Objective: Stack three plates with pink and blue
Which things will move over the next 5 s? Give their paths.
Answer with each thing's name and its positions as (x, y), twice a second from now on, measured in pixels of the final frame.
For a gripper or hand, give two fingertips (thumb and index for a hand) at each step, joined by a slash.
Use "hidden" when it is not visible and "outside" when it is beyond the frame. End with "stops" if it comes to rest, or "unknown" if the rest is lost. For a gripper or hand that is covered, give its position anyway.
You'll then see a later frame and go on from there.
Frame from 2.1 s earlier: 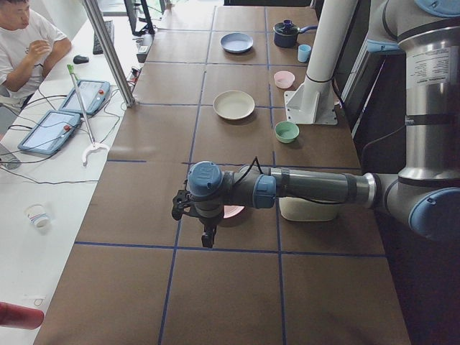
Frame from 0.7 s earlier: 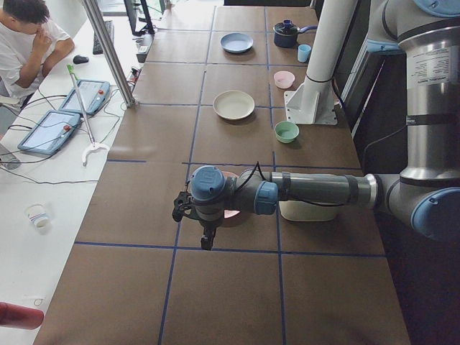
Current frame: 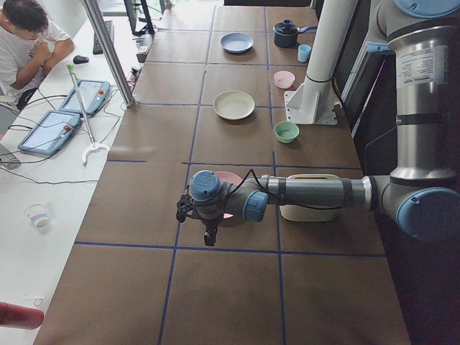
pink plate: (224, 195) (224, 195) (224, 195) (223, 191) (217, 162) (213, 136) (221, 124) (228, 113) (234, 104) stops
human hand on the left: (43, 43)/(49, 47) (43, 56)/(49, 59) (43, 68)/(48, 71) (43, 79)/(48, 81) (44, 80)/(49, 82) (46, 79)/(52, 82) (59, 70)/(65, 73) (72, 62)/(79, 65) (81, 55)/(88, 58) stops
robot's left gripper: (214, 241)/(218, 218) (213, 234)/(215, 213) (216, 233)/(218, 213) (219, 227)/(220, 213) (215, 210)/(216, 208) (210, 148)/(210, 147) (231, 111)/(231, 110) (237, 113)/(237, 112) (239, 115)/(239, 113) (234, 110)/(234, 97) (231, 106)/(230, 89)
robot's right gripper: (233, 5)/(232, 0) (233, 5)/(232, 1) (233, 6)/(233, 1) (233, 6)/(232, 2) (233, 7)/(232, 2) (233, 9)/(232, 5) (232, 11)/(230, 6) (232, 11)/(230, 7) (232, 12)/(230, 8) (232, 15)/(230, 11) (232, 25)/(231, 21)

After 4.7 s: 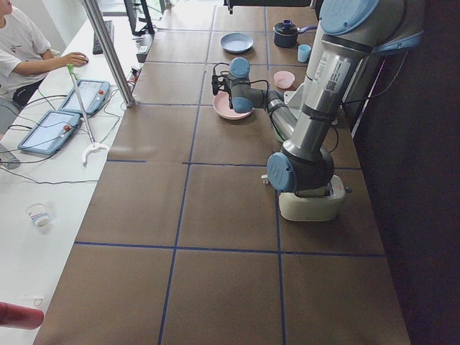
blue plate: (236, 42) (236, 42) (236, 42) (236, 42) (234, 43) (231, 43) (229, 50) (232, 76) (234, 95) (234, 98) (234, 100)
human hand on the left: (81, 55)/(88, 58) (81, 55)/(88, 58) (81, 55)/(88, 58) (81, 55)/(88, 58) (61, 45)/(67, 45) (27, 26)/(32, 22) (2, 13)/(7, 6) (3, 15)/(7, 8) stops
robot's left gripper: (232, 107)/(231, 90) (231, 106)/(230, 89) (231, 106)/(230, 89) (230, 107)/(229, 90) (228, 116)/(226, 98) (227, 125)/(224, 107) (227, 136)/(223, 117) stops
robot's right gripper: (232, 19)/(230, 15) (234, 29)/(233, 25) (236, 35)/(235, 31) (237, 39)/(236, 36) (238, 40)/(237, 38) (236, 39)/(236, 39) (228, 42)/(228, 42) (233, 71)/(233, 71) (241, 88)/(241, 88) stops

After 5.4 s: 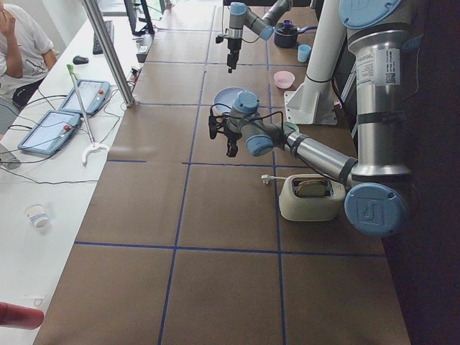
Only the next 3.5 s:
robot's left gripper: (229, 154)/(227, 136) (223, 191)/(227, 171) (214, 233)/(222, 210) (206, 239)/(213, 215) (213, 241)/(218, 216) (215, 240)/(219, 215) (219, 242)/(223, 217) (220, 241)/(224, 216)
robot's right gripper: (231, 76)/(235, 73) (221, 43)/(224, 40) (224, 20)/(223, 15) (230, 6)/(227, 0) (232, 6)/(230, 0) stops

